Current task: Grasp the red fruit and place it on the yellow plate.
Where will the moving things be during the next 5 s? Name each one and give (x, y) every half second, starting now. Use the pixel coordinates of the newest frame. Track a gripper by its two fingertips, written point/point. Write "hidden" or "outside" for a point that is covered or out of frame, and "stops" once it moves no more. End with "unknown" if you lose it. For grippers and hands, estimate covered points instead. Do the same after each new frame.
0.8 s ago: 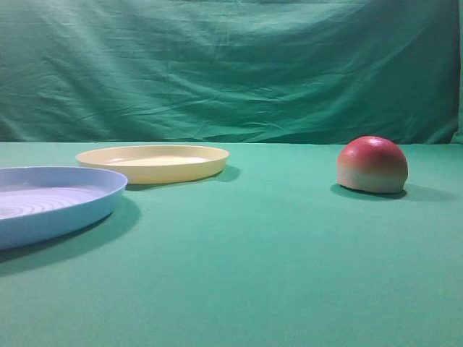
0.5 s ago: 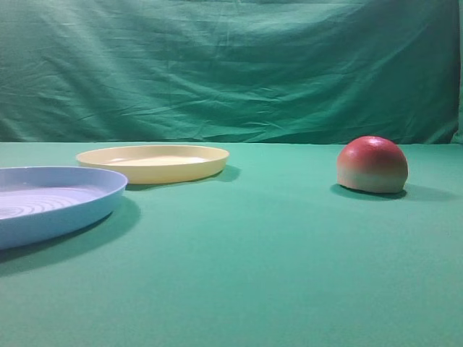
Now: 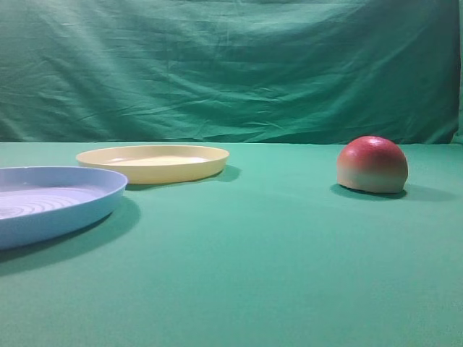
red fruit: (373, 165) (373, 165) (373, 165) (373, 165) (373, 165) (373, 165) (373, 165) (370, 166) (335, 121) (257, 132) (179, 143)
black robot gripper: outside outside outside outside outside (360, 95)/(391, 92) (335, 121)/(404, 115) (336, 190)/(395, 175) (318, 144)/(353, 130) (232, 152)/(279, 139) (146, 160)/(204, 148)

